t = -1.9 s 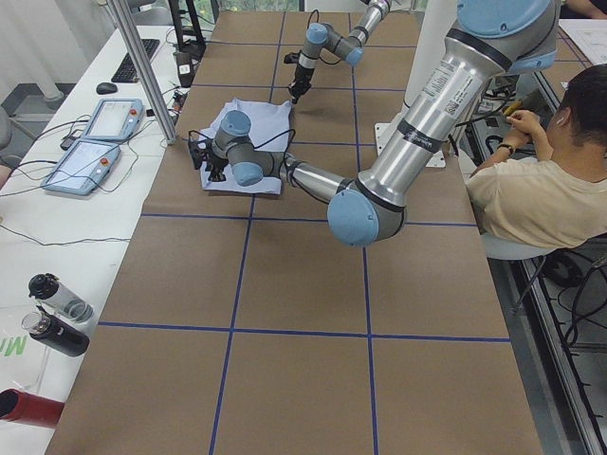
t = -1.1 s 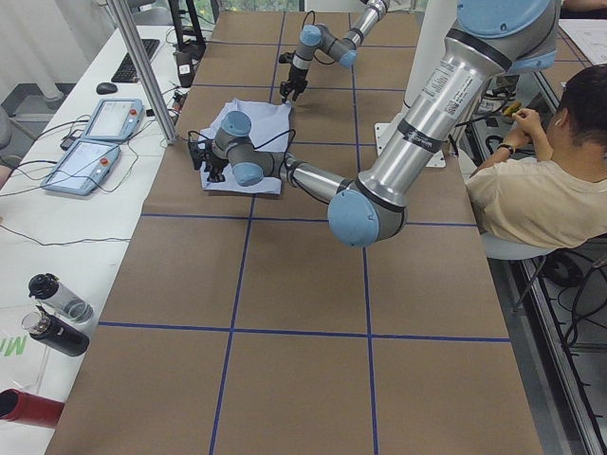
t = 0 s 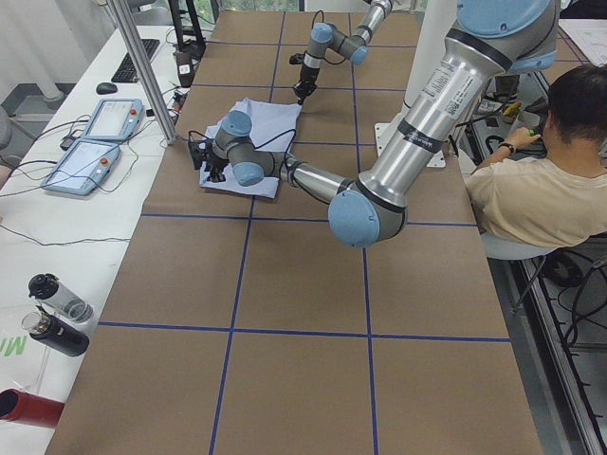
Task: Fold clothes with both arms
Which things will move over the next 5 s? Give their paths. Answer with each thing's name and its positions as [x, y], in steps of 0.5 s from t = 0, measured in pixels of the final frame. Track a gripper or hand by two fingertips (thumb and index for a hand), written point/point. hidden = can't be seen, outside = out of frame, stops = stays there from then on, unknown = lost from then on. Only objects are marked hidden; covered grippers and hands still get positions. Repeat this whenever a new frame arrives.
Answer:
light blue shirt: [250, 147] [288, 135] [315, 127] [324, 126] [323, 126] [322, 126] [322, 126] [322, 126] [319, 127] [316, 129] [309, 132]
robot's left gripper: [210, 180]/[207, 172] [215, 166]/[213, 158] [241, 154]/[239, 145] [276, 155]/[273, 144] [302, 169]/[298, 155] [306, 173]/[303, 160] [307, 177]/[304, 165] [305, 181]/[302, 168] [304, 178]/[302, 169] [301, 171]/[301, 170] [254, 167]/[254, 167]
robot's right gripper: [300, 105]/[300, 105] [339, 101]/[339, 101] [380, 99]/[380, 99] [371, 93]/[380, 87] [317, 84]/[333, 82] [302, 85]/[318, 84] stops

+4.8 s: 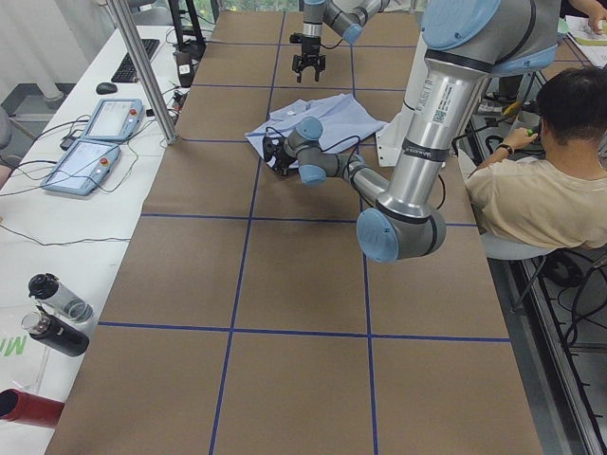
light blue shirt: [313, 130] [299, 137] [287, 143] stops
robot's left gripper: [273, 169]/[273, 168] [224, 165]/[224, 164] [213, 161]/[213, 151] [235, 159]/[236, 148] [250, 162]/[251, 150] stops
robot's right gripper: [300, 83]/[316, 82] [298, 82]/[315, 81] [294, 85]/[310, 85] [309, 108]/[321, 103] [326, 123]/[327, 110] [333, 125]/[330, 110] [329, 118]/[324, 103] [328, 108]/[323, 93] [322, 109]/[317, 94] [314, 120]/[309, 105] [308, 118]/[304, 102]

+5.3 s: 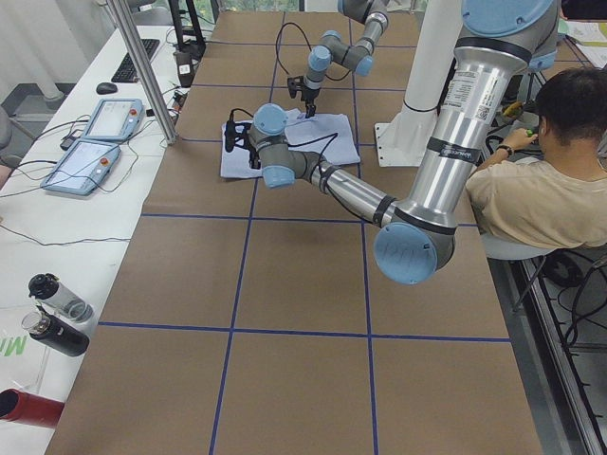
robot's right gripper: [306, 113]/[302, 97] [304, 109]/[300, 93] [296, 118]/[293, 102] [282, 120]/[279, 105] [280, 107]/[277, 93] [296, 105]/[298, 92] [313, 109]/[324, 101] [322, 111]/[338, 108] [332, 114]/[347, 110] [335, 117]/[350, 114] [337, 119]/[349, 115]

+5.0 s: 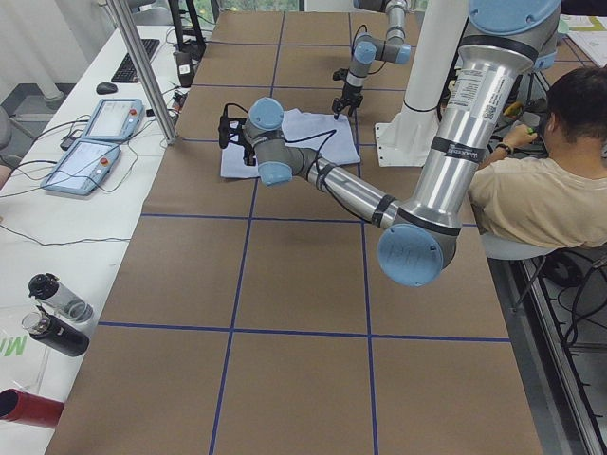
hand on the left: [534, 137]/[530, 130] [533, 142]/[528, 135] [533, 144]/[528, 137] [534, 144]/[529, 137] [534, 142]/[529, 135] [533, 138]/[528, 132] [533, 134]/[527, 128] [532, 134]/[527, 128] [528, 136]/[524, 130] [518, 144]/[515, 137] [516, 144]/[513, 138]
robot's left gripper: [246, 159]/[247, 145] [246, 158]/[247, 145] [247, 158]/[248, 144] [269, 155]/[267, 141] [316, 145]/[311, 133] [351, 158]/[345, 148] [360, 165]/[354, 156] [364, 166]/[358, 158] [365, 167]/[360, 159] [364, 167]/[361, 163] [363, 152]/[363, 152]
robot's right gripper: [337, 119]/[349, 115] [339, 119]/[345, 117] [342, 117]/[343, 117] [347, 117]/[347, 117] [353, 118]/[354, 118] [354, 118]/[354, 118] [354, 117]/[355, 117] [354, 117]/[355, 117] [354, 117]/[355, 117] [354, 117]/[355, 117] [353, 111]/[353, 111]

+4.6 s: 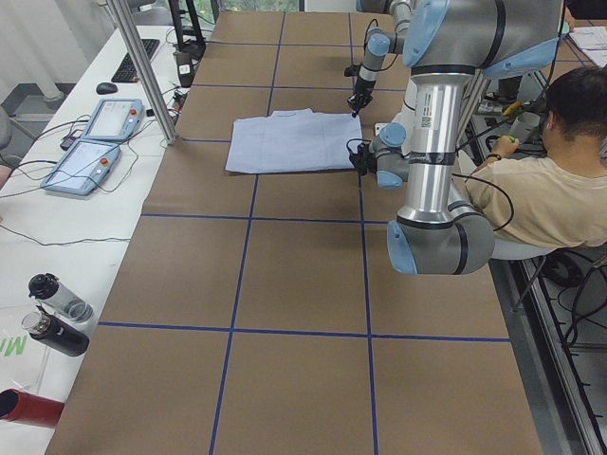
light blue shirt: [294, 142] [289, 141] [283, 140] [278, 138] [270, 138] [263, 138] [255, 138] stops
hand on the left: [517, 145]/[514, 138] [516, 144]/[513, 137] [514, 143]/[512, 137] [513, 142]/[510, 136] [511, 141]/[507, 135] [511, 141]/[507, 134] [513, 140]/[509, 133] [516, 138]/[513, 132] [523, 137]/[519, 131] [529, 136]/[525, 130] [535, 136]/[530, 129]
robot's left gripper: [364, 166]/[361, 163] [363, 150]/[363, 150] [345, 134]/[344, 134] [303, 118]/[303, 118] [275, 122]/[275, 122] [249, 134]/[249, 133] [236, 142]/[236, 142] [224, 156]/[224, 156] [220, 166]/[213, 148] [220, 167]/[214, 145] [217, 183]/[222, 160]
robot's right gripper: [354, 117]/[355, 117] [353, 110]/[353, 110] [336, 99]/[336, 99] [304, 91]/[304, 91] [278, 93]/[279, 93] [254, 100]/[254, 100] [247, 109]/[248, 109] [243, 113]/[243, 113] [226, 106]/[238, 102] [226, 100]/[241, 93] [241, 75]/[252, 67]

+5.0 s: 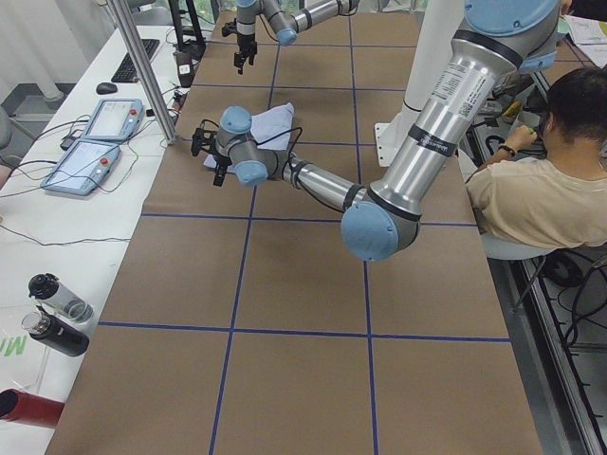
hand on the left: [535, 136]/[530, 129] outside outside outside outside [523, 120]/[518, 112] stops
robot's left gripper: [218, 182]/[222, 159] [207, 205]/[222, 184] [208, 251]/[228, 228] [210, 306]/[233, 279] [220, 318]/[242, 290] [218, 308]/[242, 281] [220, 305]/[243, 278] [220, 299]/[243, 272] stops
robot's right gripper: [240, 77]/[251, 68] [263, 46]/[267, 36] [279, 21]/[279, 13] [285, 11]/[284, 2] [291, 12]/[290, 4] [297, 13]/[296, 6] [302, 11]/[301, 3] [302, 12]/[301, 4] [302, 12]/[301, 4] [301, 16]/[299, 8] [299, 17]/[299, 10]

